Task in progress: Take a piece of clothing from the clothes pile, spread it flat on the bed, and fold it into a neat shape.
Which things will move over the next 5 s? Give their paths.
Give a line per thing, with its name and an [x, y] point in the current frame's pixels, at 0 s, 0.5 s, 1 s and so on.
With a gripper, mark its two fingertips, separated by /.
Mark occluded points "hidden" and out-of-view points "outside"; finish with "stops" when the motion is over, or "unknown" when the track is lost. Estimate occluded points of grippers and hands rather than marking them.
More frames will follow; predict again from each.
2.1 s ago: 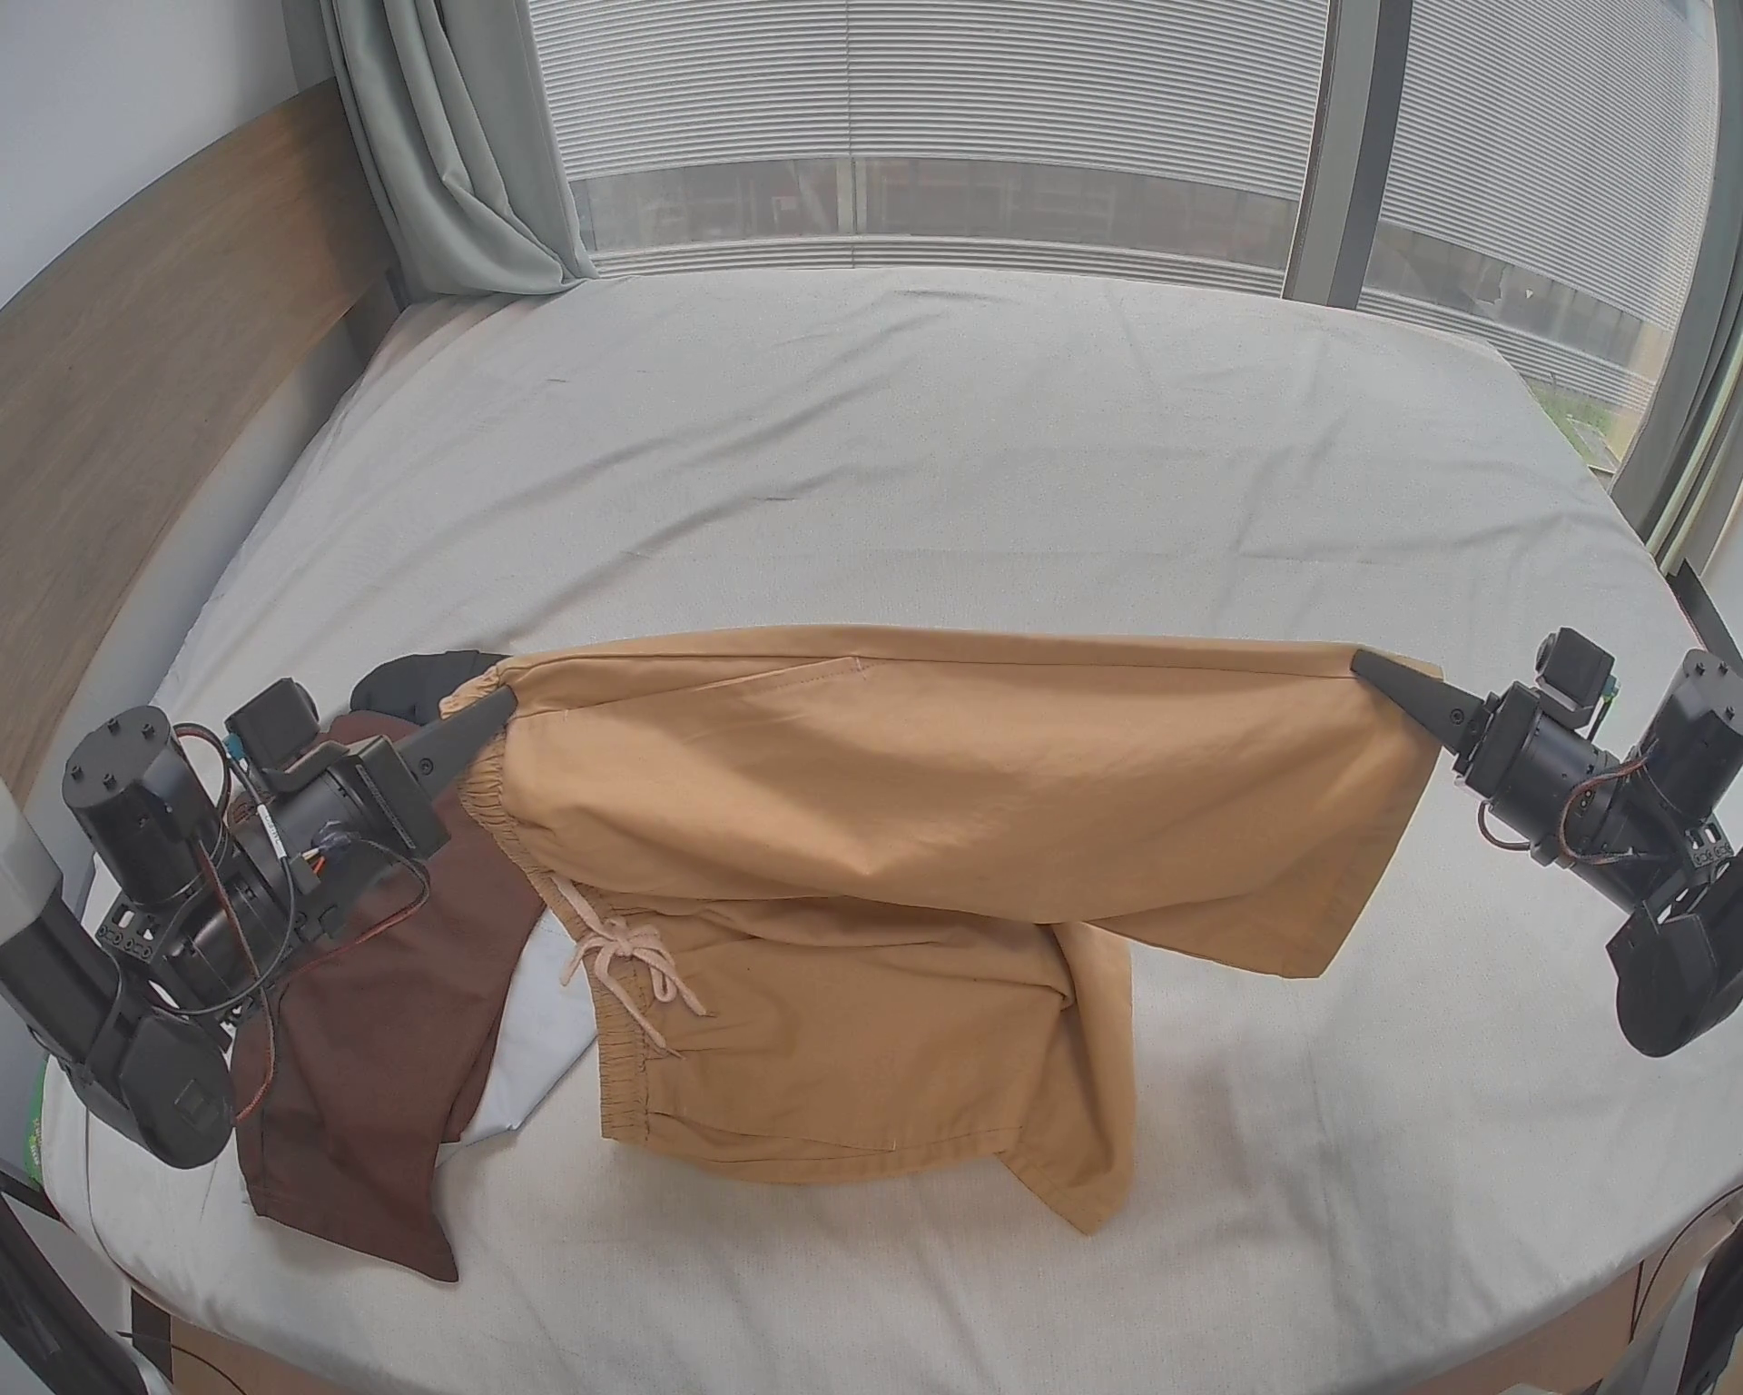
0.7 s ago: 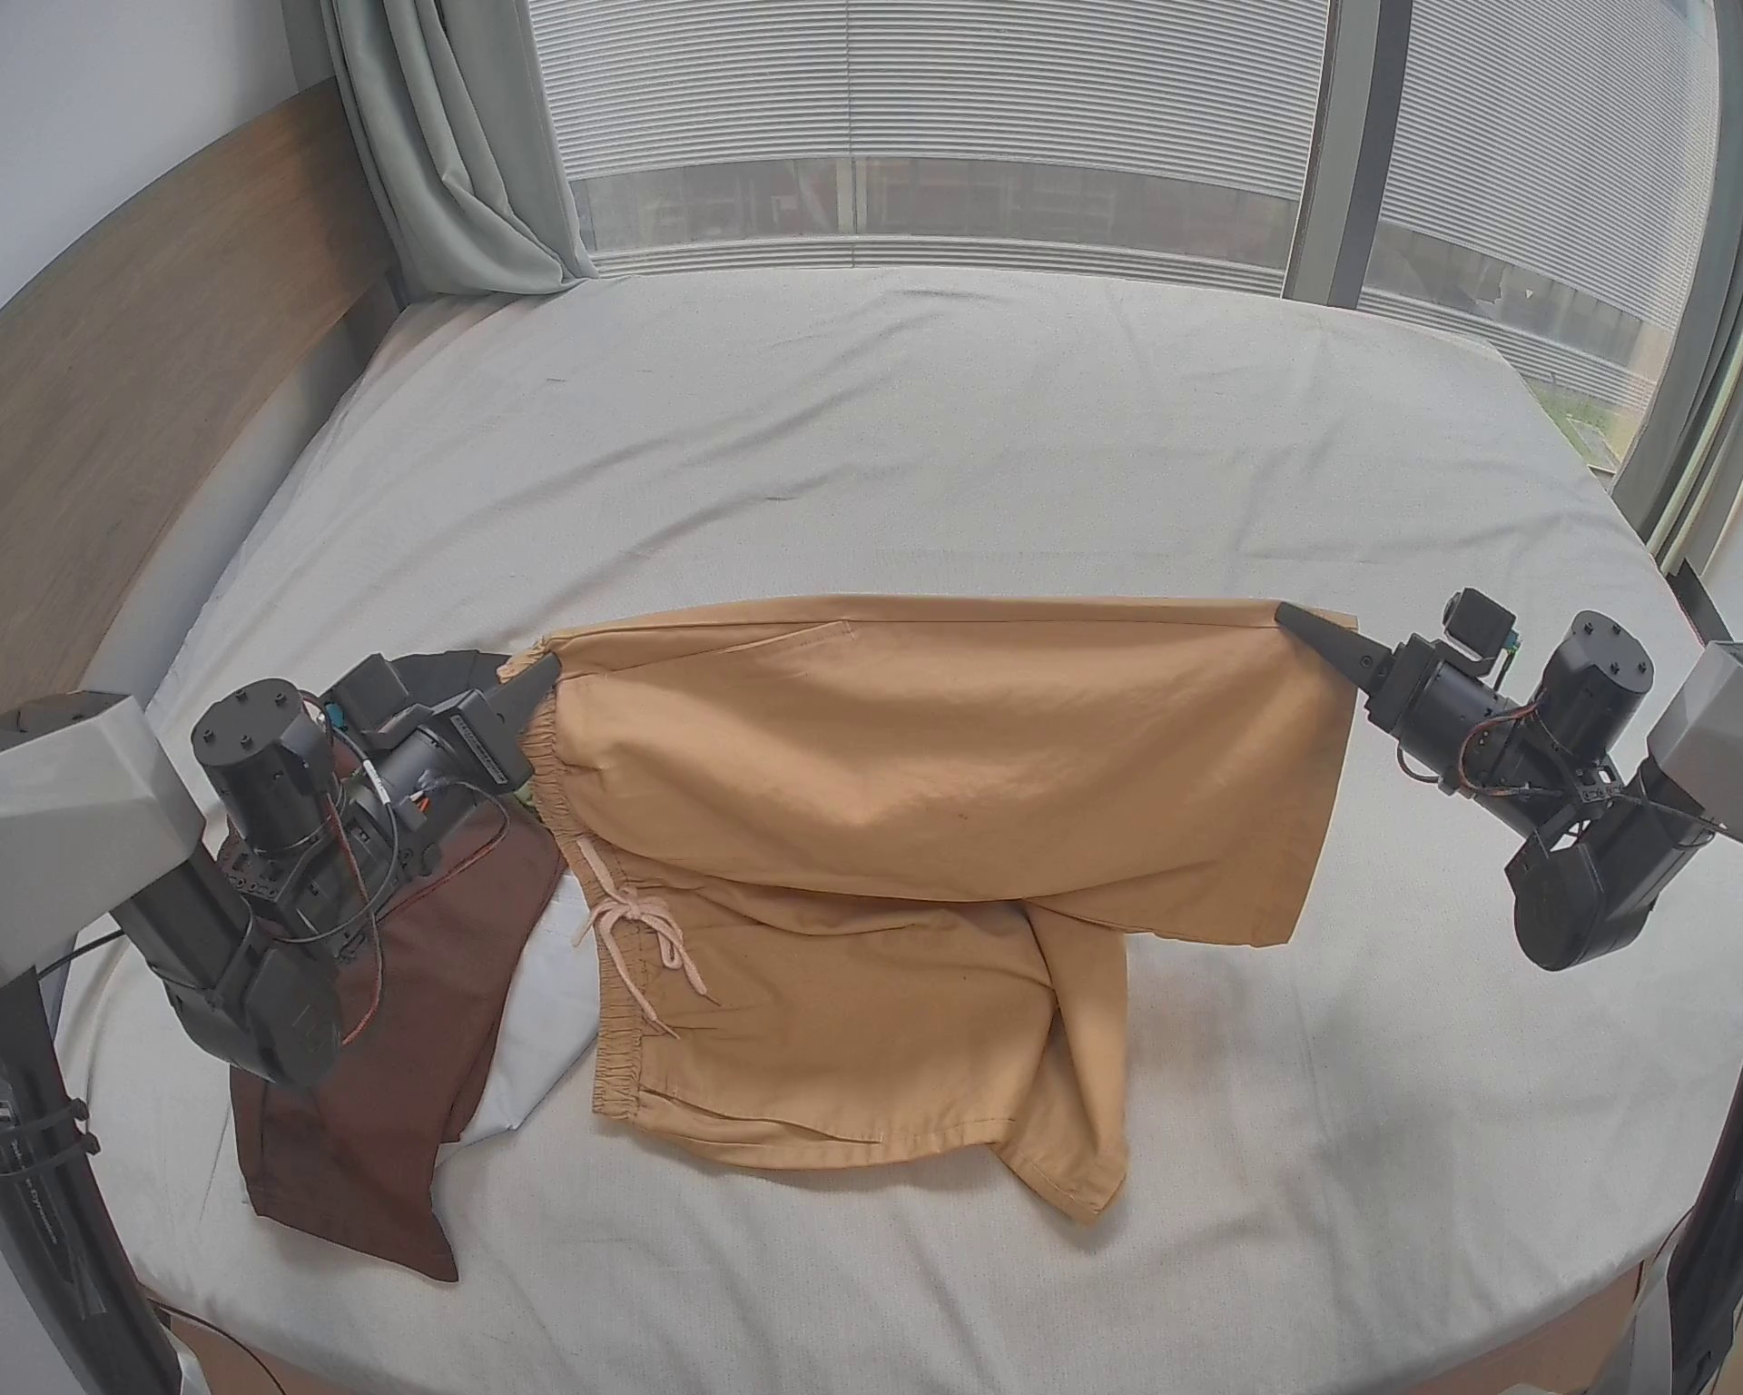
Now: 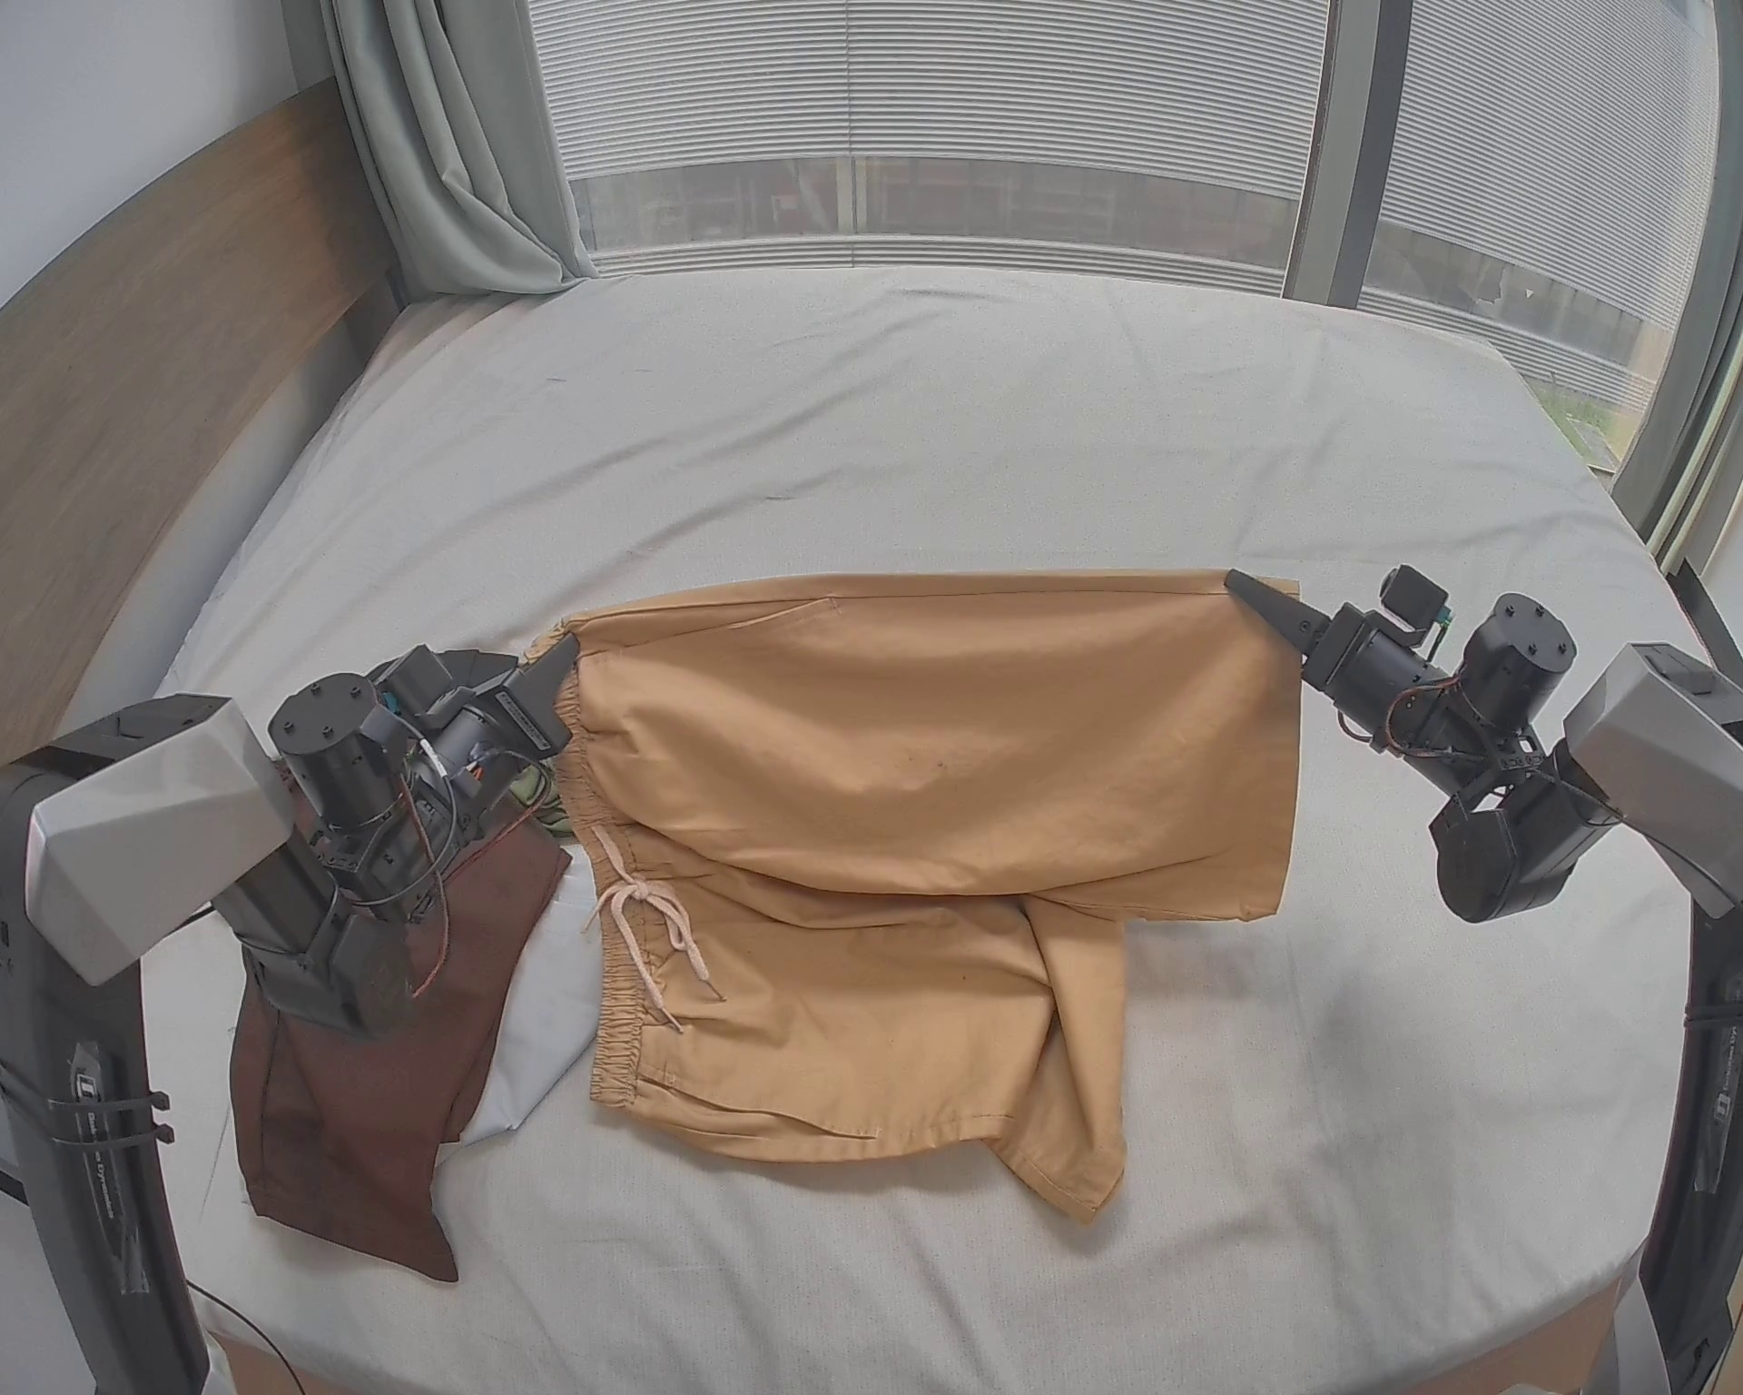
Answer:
tan drawstring shorts: [896, 834] [896, 828] [896, 820] [899, 888] stops
robot's left gripper: [564, 649]/[569, 646] [571, 642]/[576, 640] [569, 636]/[573, 633] [560, 687]/[621, 633] [555, 780]/[620, 727] [544, 871]/[612, 850] [531, 893]/[603, 889] [540, 905]/[614, 906] [541, 911]/[616, 912] stops
robot's right gripper: [1237, 575]/[1238, 576] [1217, 557]/[1218, 558] [1205, 545]/[1206, 546] [1180, 561]/[1218, 591] [1190, 660]/[1228, 690] [1186, 780]/[1233, 796] [1163, 868]/[1211, 874] [1130, 942]/[1181, 944] [1089, 1028]/[1146, 1027] [1064, 1106]/[1125, 1101] [1040, 1151]/[1101, 1148]

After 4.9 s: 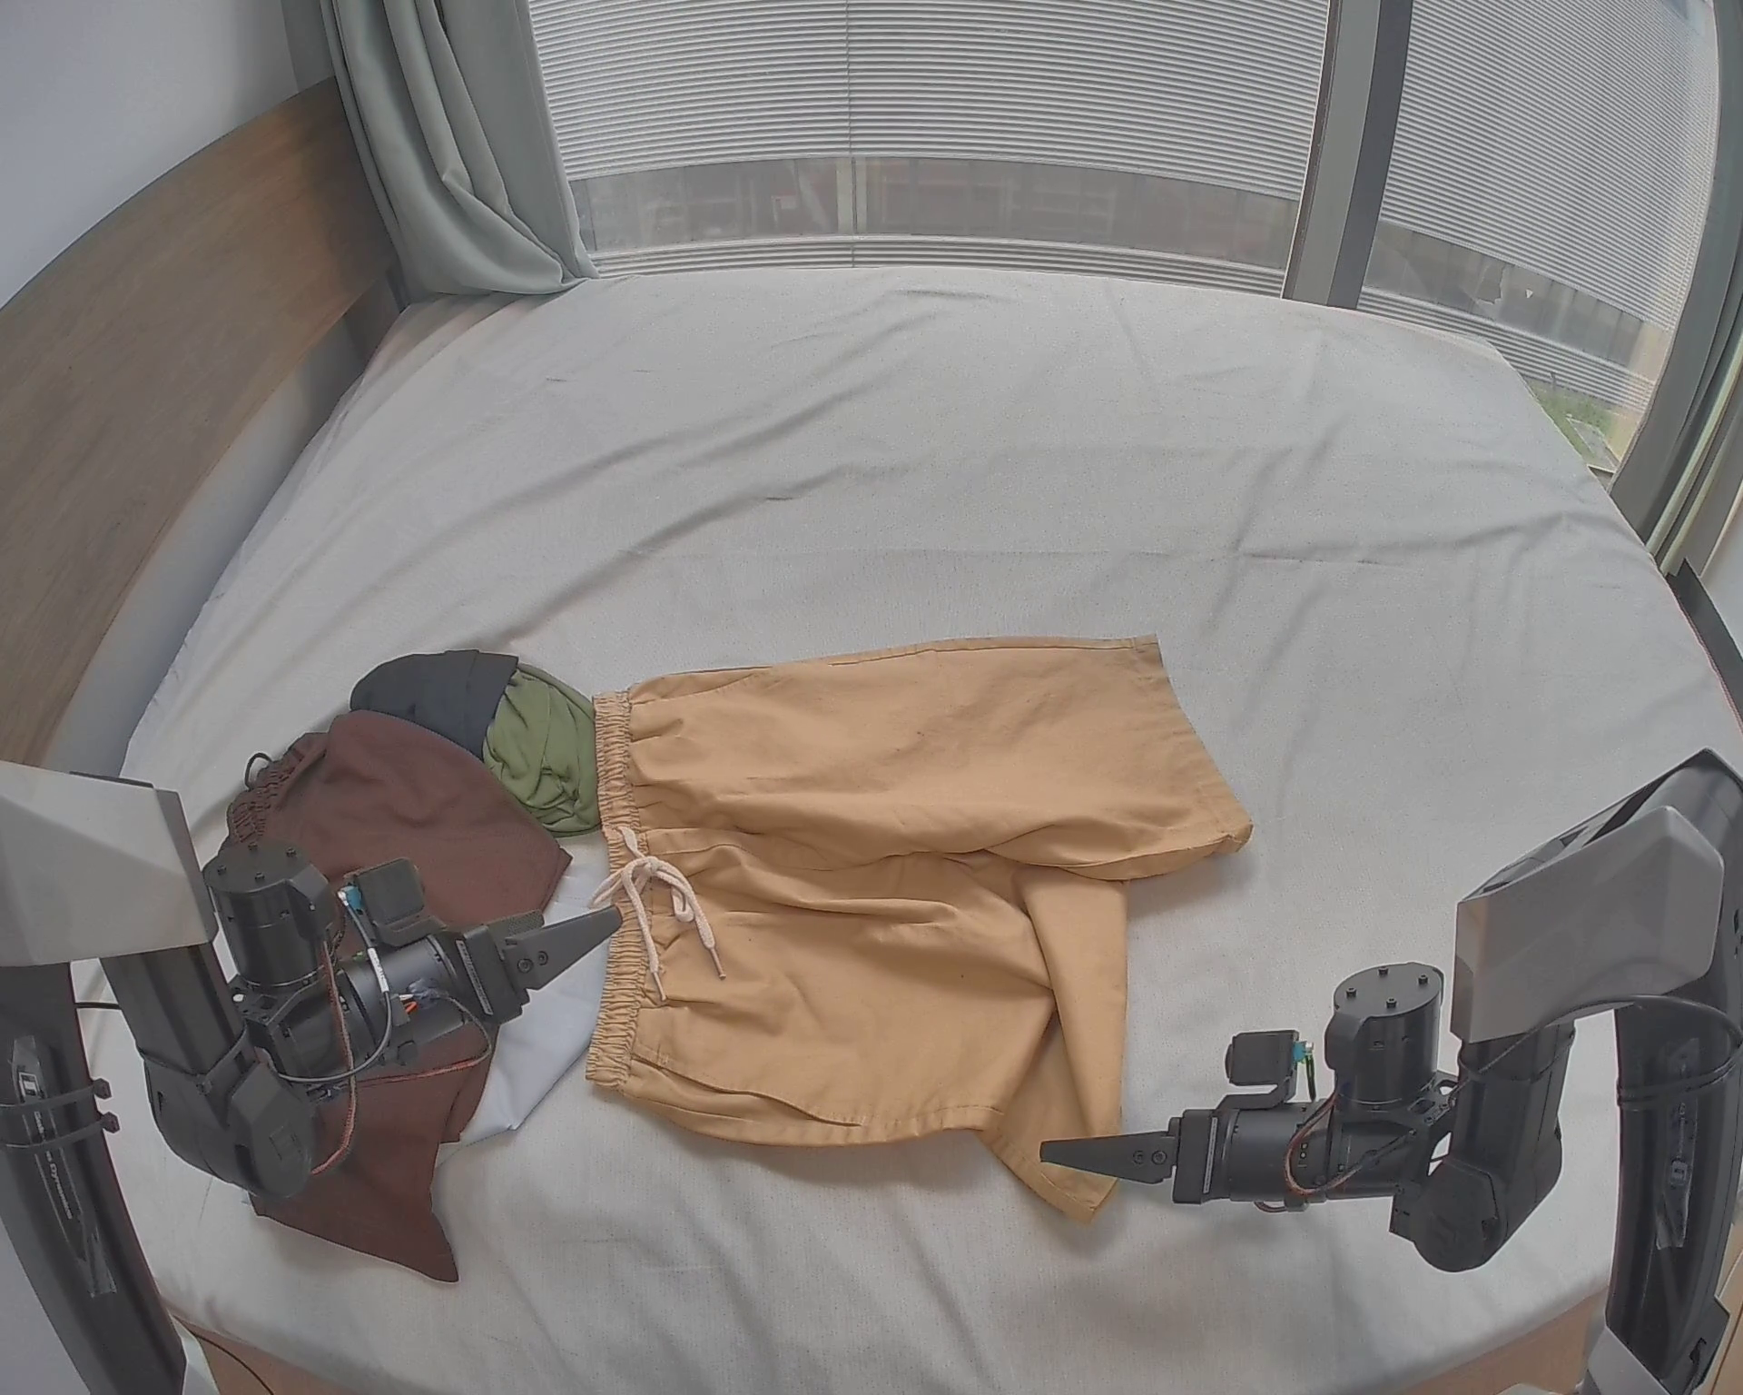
robot's left gripper: [543, 919]/[617, 920] [544, 922]/[619, 922] [547, 928]/[623, 931] [551, 935]/[627, 939] [556, 943]/[632, 948] [556, 945]/[633, 949] [558, 949]/[635, 954] stops
robot's right gripper: [1046, 1145]/[1107, 1140] [1035, 1108]/[1090, 1116] [1080, 978]/[1129, 996] [1090, 1053]/[1148, 1049] [1057, 1008]/[1125, 1014] [1025, 957]/[1085, 981] [1029, 894]/[1084, 922] [1044, 917]/[1103, 939] [1077, 1035]/[1147, 1036] [1027, 1095]/[1094, 1109] [1017, 1027]/[1075, 1061]

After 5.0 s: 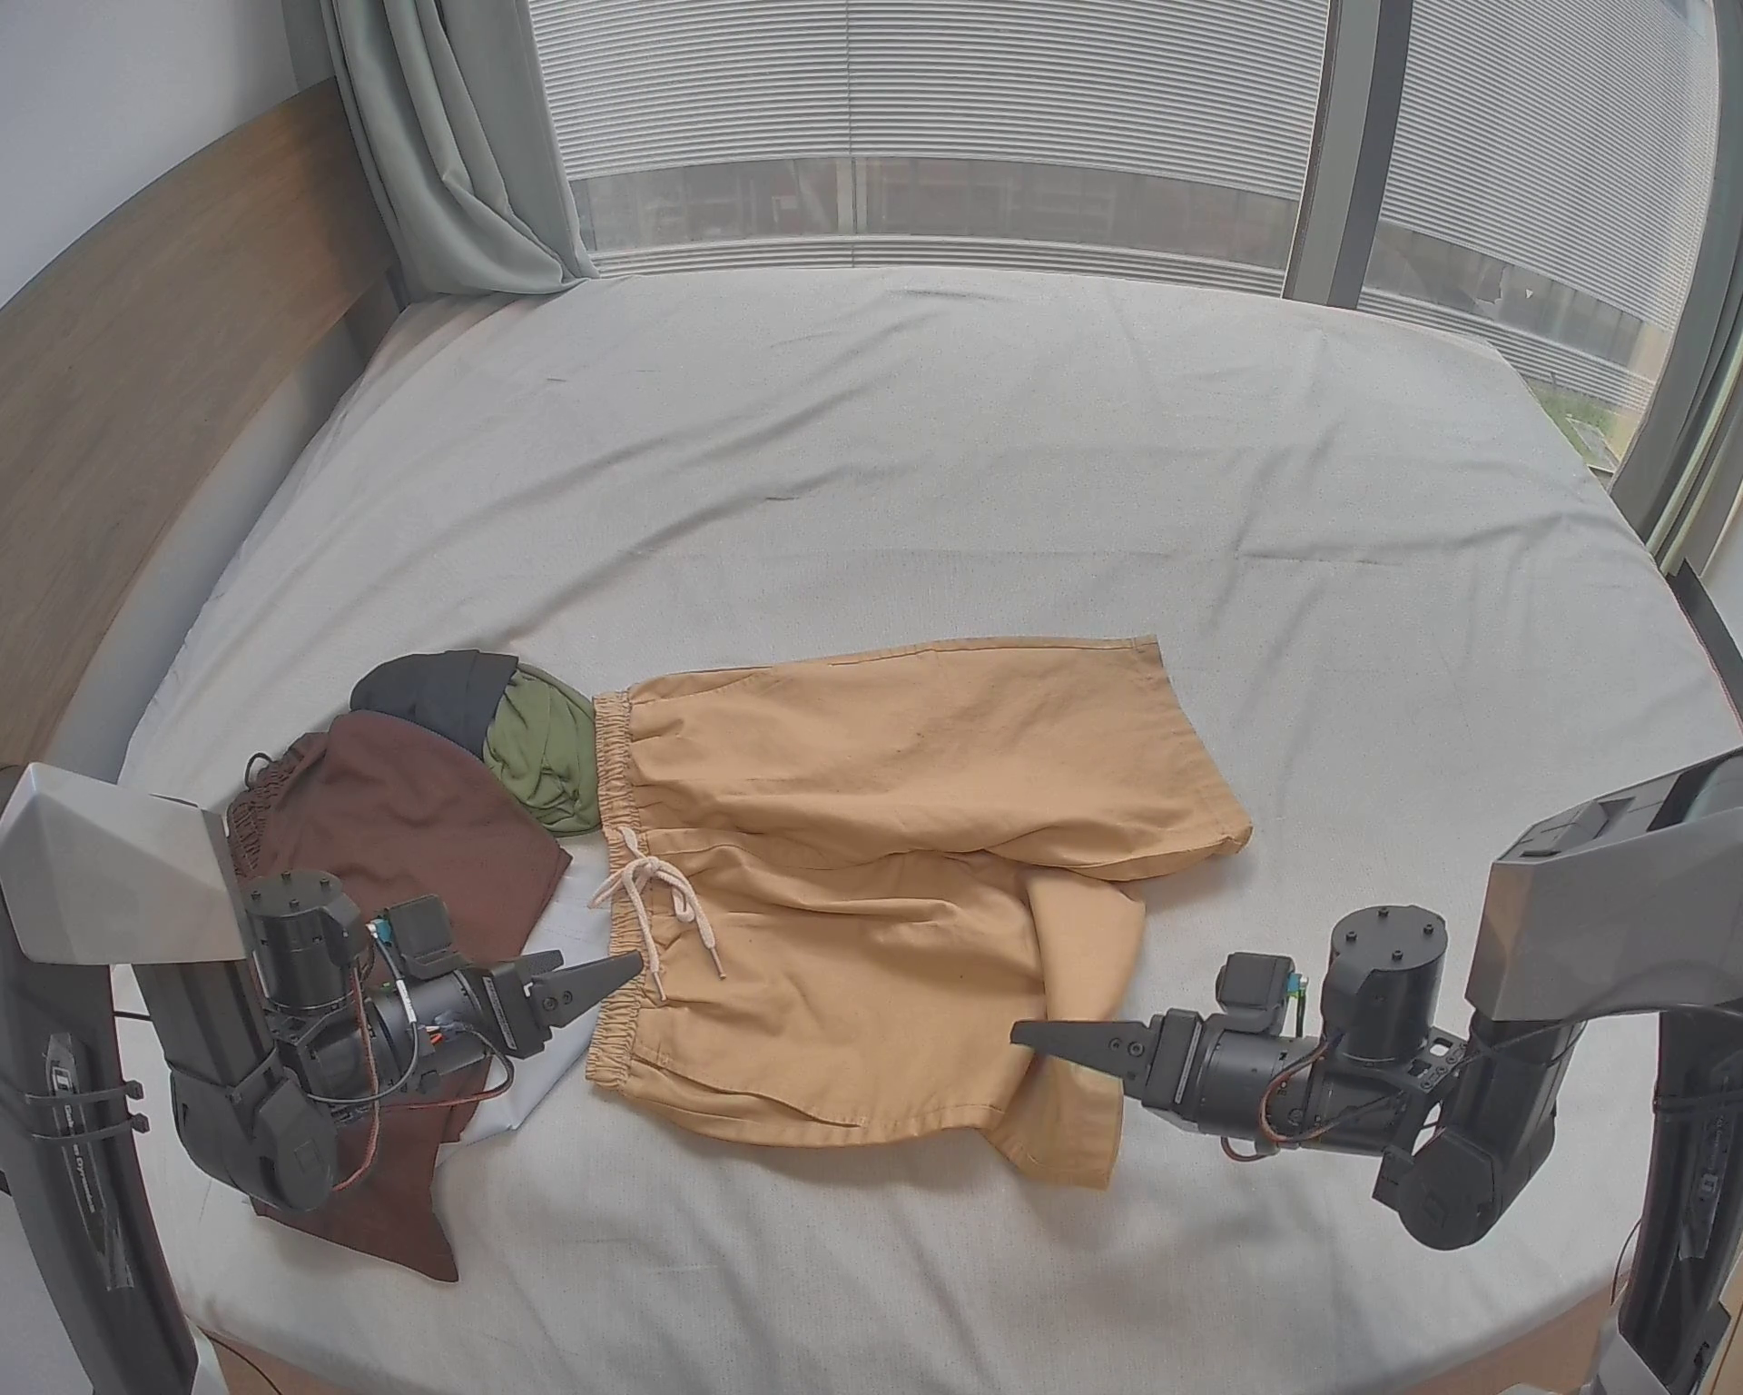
robot's right gripper: [1017, 1027]/[1075, 1061] [1051, 944]/[1102, 986] [1083, 983]/[1088, 986] [1039, 981]/[1042, 982] [999, 1017]/[1004, 1019] [1000, 1037]/[1064, 1063] [1024, 1004]/[1087, 1036] [1065, 929]/[1122, 969] [1140, 848]/[1190, 896] [1179, 792]/[1225, 843] [1201, 764]/[1249, 809]

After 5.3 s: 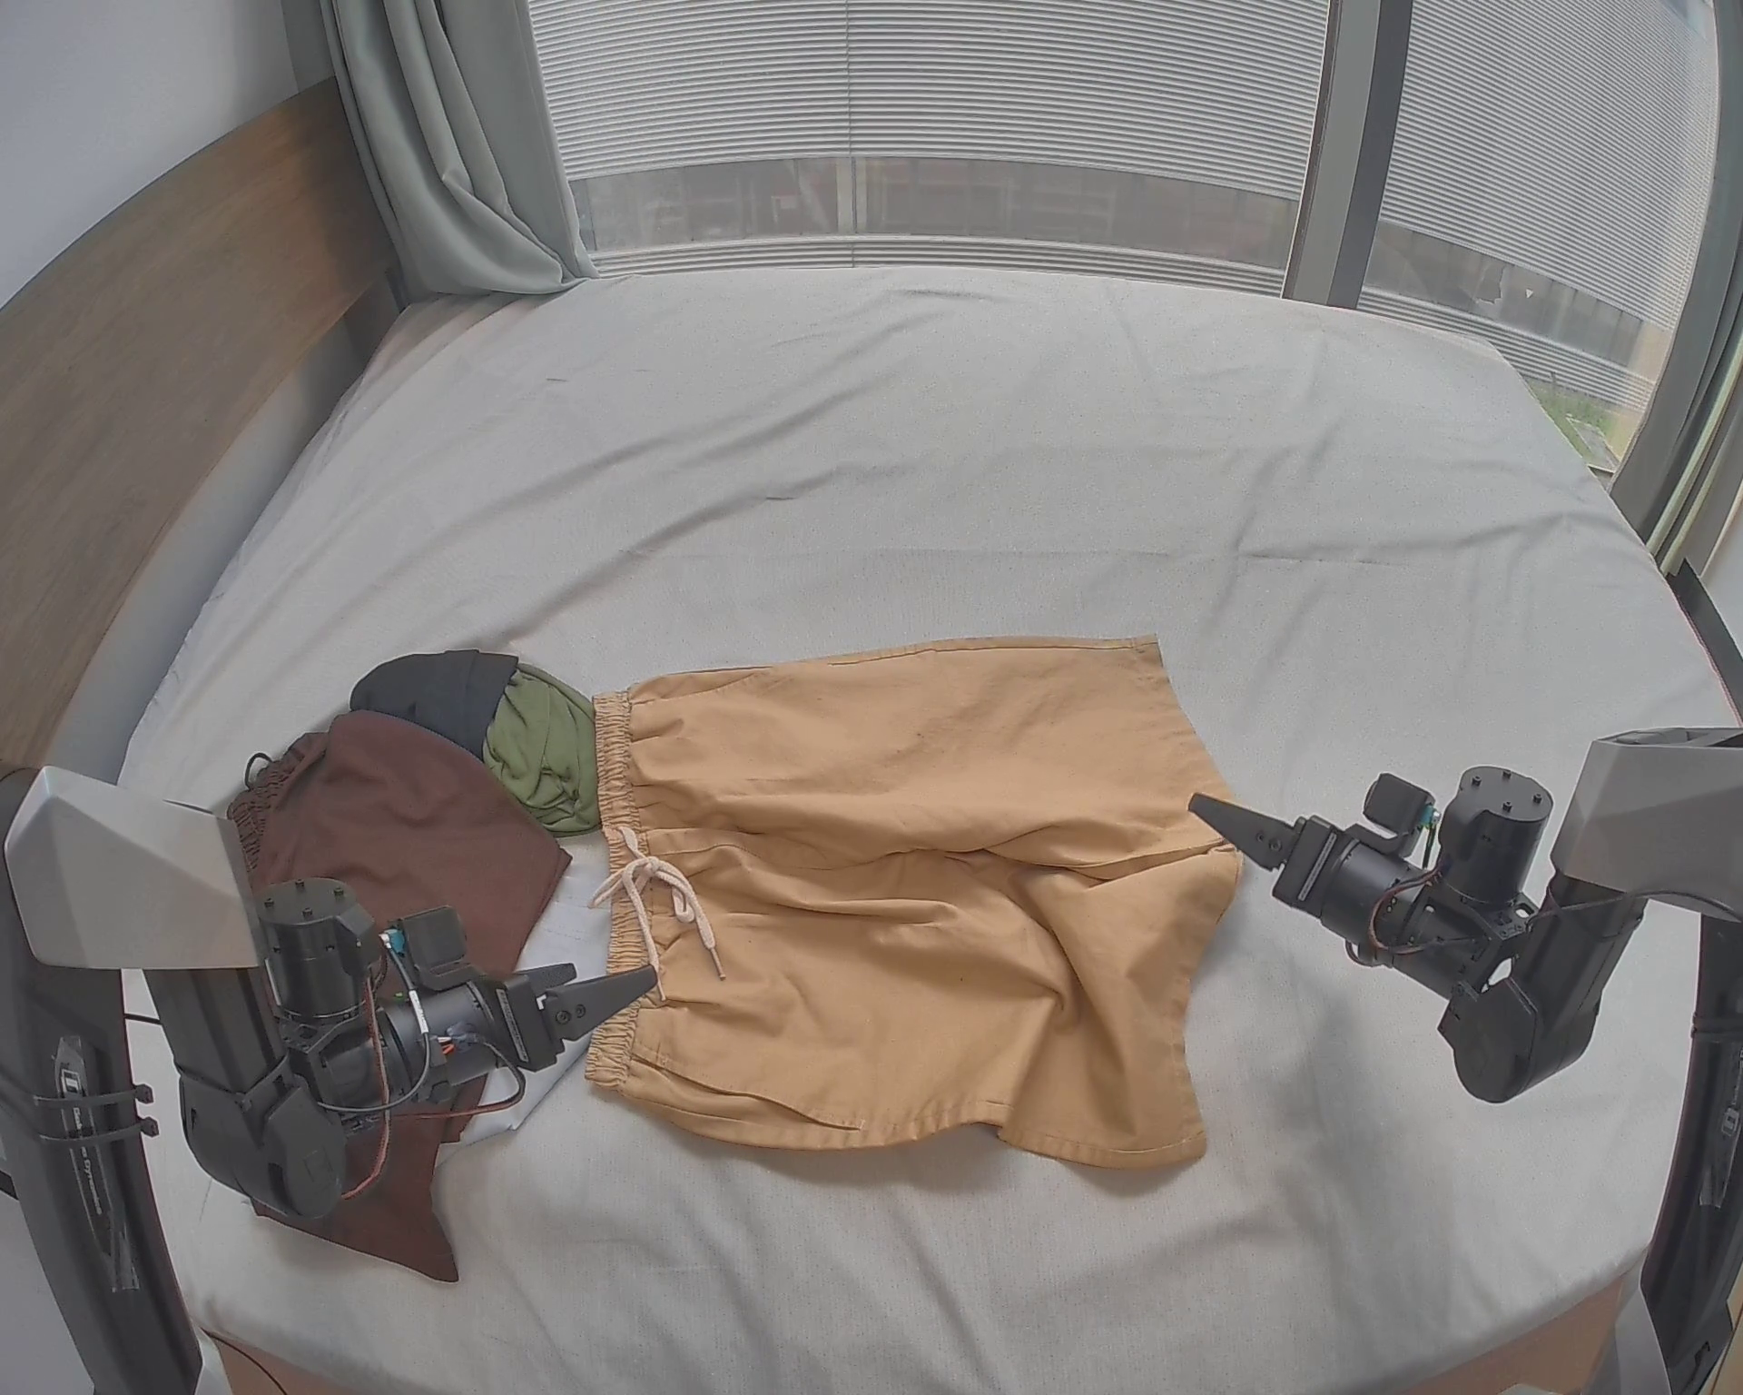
robot's left gripper: [575, 972]/[652, 978] [574, 1020]/[654, 1039] [580, 1059]/[659, 1069] [596, 1059]/[671, 1049] [635, 1057]/[641, 1056] stops
robot's right gripper: [1197, 799]/[1255, 828] [1159, 953]/[1233, 937] [1156, 957]/[1229, 940] [1155, 956]/[1229, 939] [1160, 995]/[1231, 976] [1165, 1113]/[1225, 1095] [1156, 1130]/[1215, 1122] [1115, 1138]/[1169, 1142] [1142, 1102]/[1187, 1108] [1163, 1098]/[1175, 1099] [1190, 1088]/[1192, 1088]

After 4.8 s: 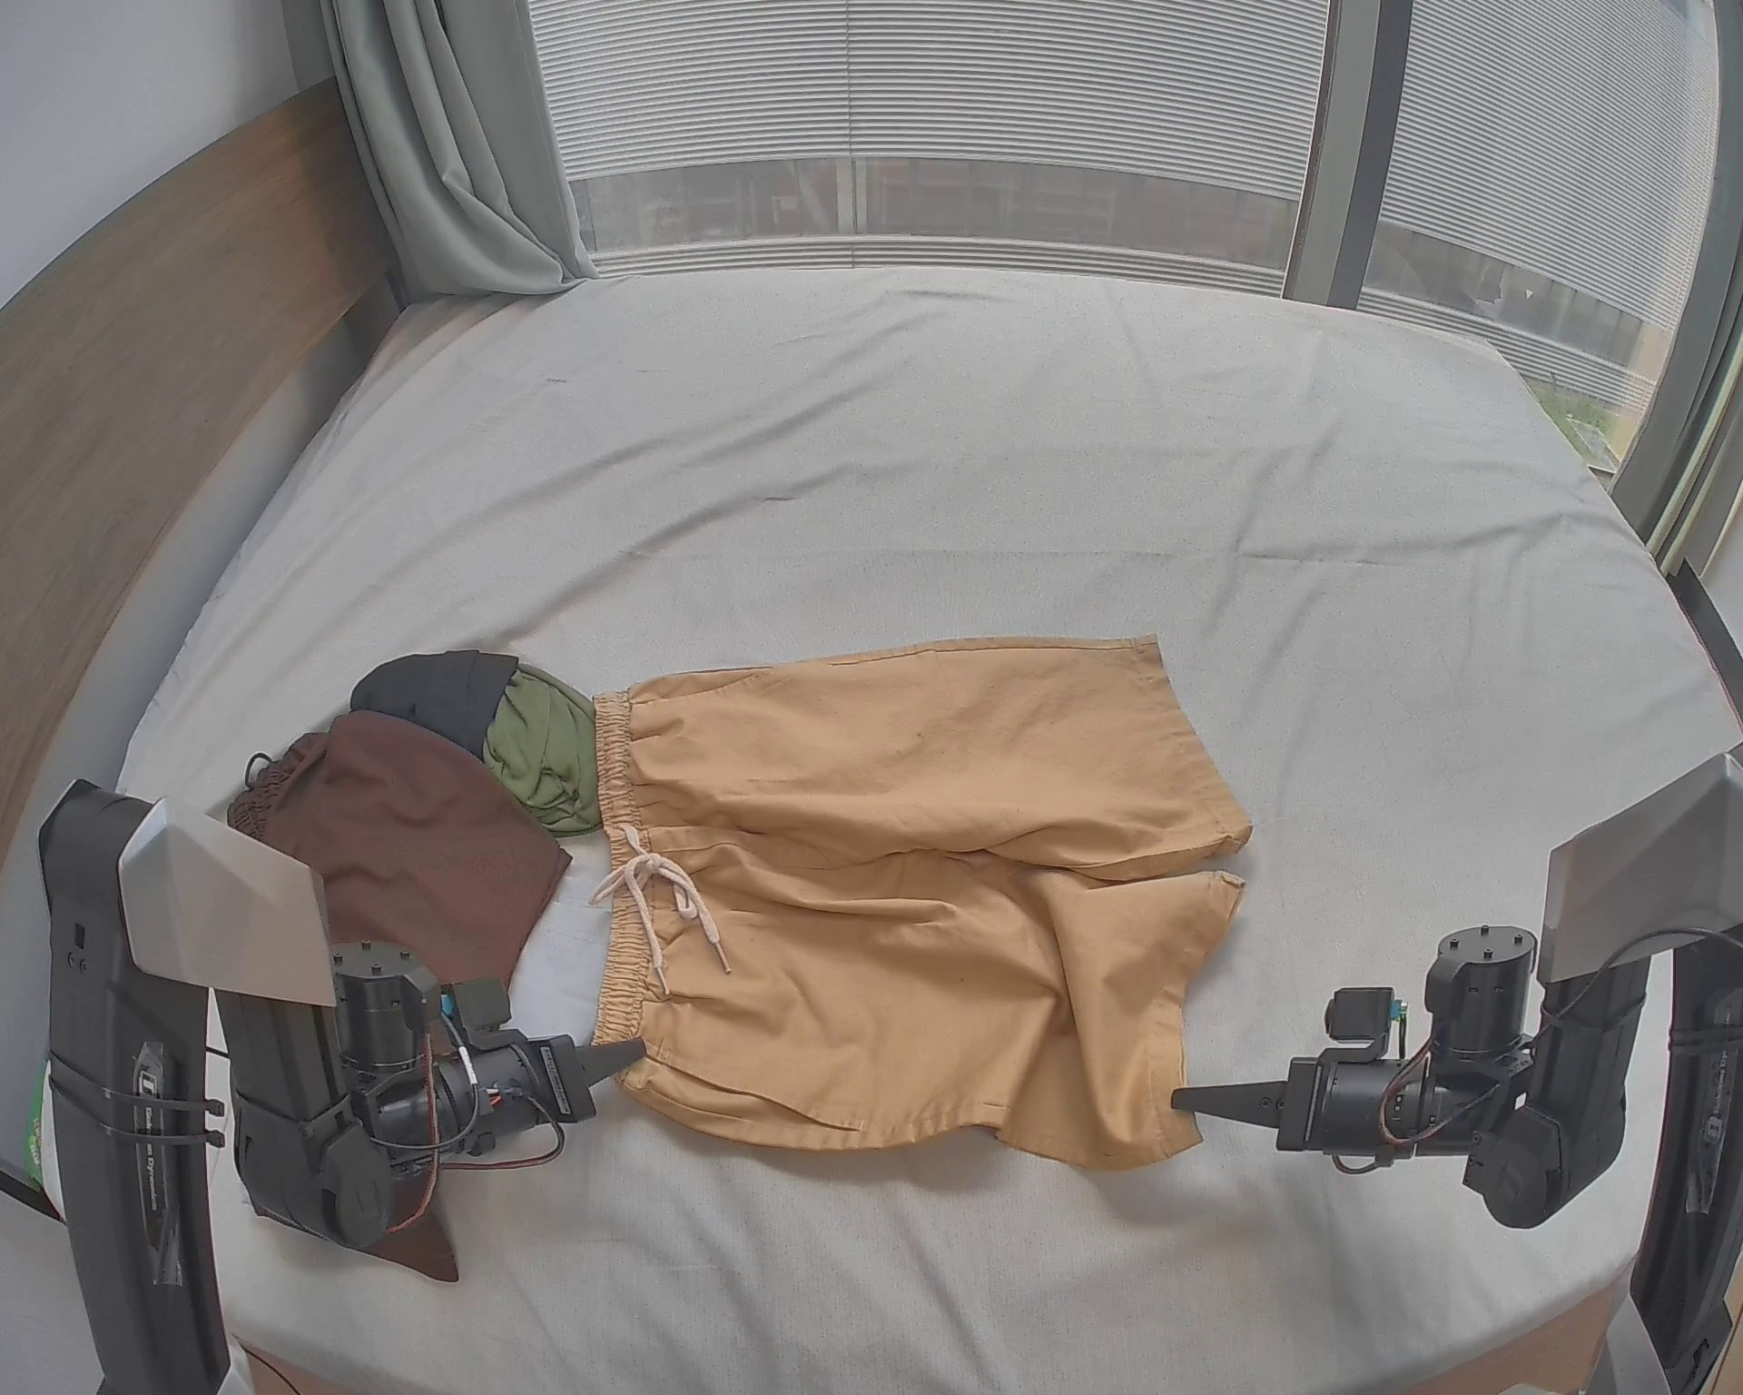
tan drawstring shorts: [915, 894] [920, 894] [916, 894] [915, 894] [915, 894] [919, 902] [929, 924] [940, 945] [936, 954] [935, 962] [937, 970]
robot's left gripper: [636, 1049]/[642, 1049] [636, 1050]/[643, 1050] [637, 1050]/[644, 1050] [637, 1051]/[644, 1051] [637, 1051]/[644, 1051] [634, 1054]/[641, 1054] [619, 1094]/[625, 1094] [605, 1121]/[612, 1122] [595, 1133]/[601, 1134] [593, 1158]/[599, 1159] [591, 1172]/[597, 1175]
robot's right gripper: [1175, 1095]/[1178, 1095] [1220, 1088]/[1223, 1088] [1200, 1099]/[1232, 1099] [1143, 1123]/[1201, 1123] [1162, 1119]/[1174, 1122] [1205, 1095]/[1207, 1095] [1273, 1126]/[1276, 1125] [1274, 1149]/[1277, 1148] [1280, 1155]/[1283, 1154] [1276, 1170]/[1279, 1169] [1272, 1170]/[1275, 1168]

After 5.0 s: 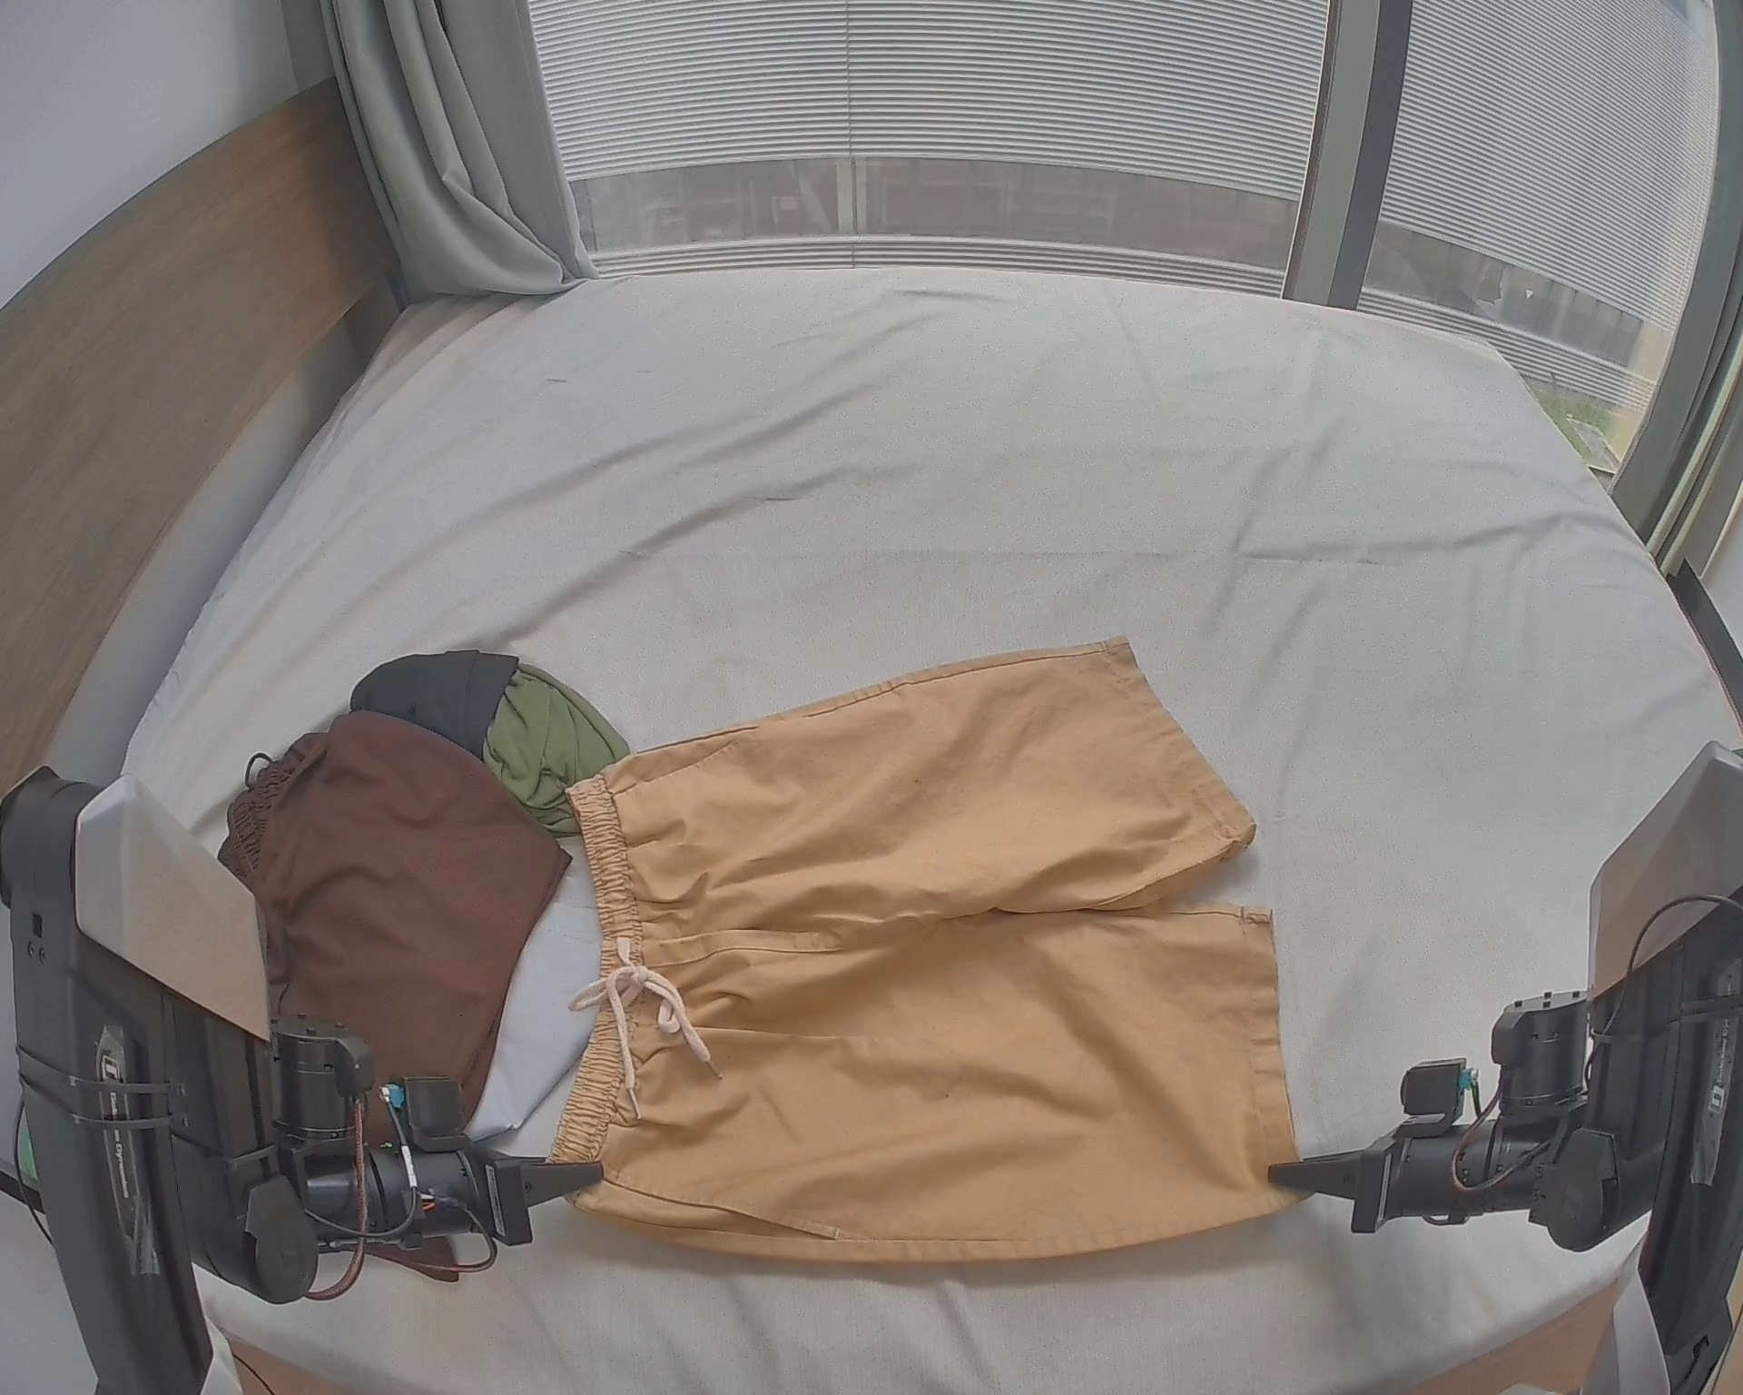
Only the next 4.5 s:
tan drawstring shorts: [937, 970] [940, 965] [948, 941] [951, 934] [953, 931] [951, 917] [943, 890] [935, 863] [931, 839] [939, 824]
robot's left gripper: [591, 1172]/[597, 1175] [595, 1117]/[601, 1118] [612, 1023]/[617, 1021] [611, 1008]/[616, 1007] [610, 1002]/[616, 1001] [609, 988]/[614, 987] [596, 936]/[601, 934] [579, 888]/[584, 885] [573, 866]/[578, 863] [574, 861]/[579, 858]
robot's right gripper: [1272, 1170]/[1275, 1168] [1282, 1124]/[1284, 1124] [1288, 1080]/[1290, 1079] [1306, 1057]/[1308, 1056] [1317, 1042]/[1319, 1041] [1327, 1015]/[1329, 1014] [1338, 976]/[1339, 975] [1330, 906]/[1332, 905] [1315, 817]/[1316, 817] [1305, 728]/[1306, 728]

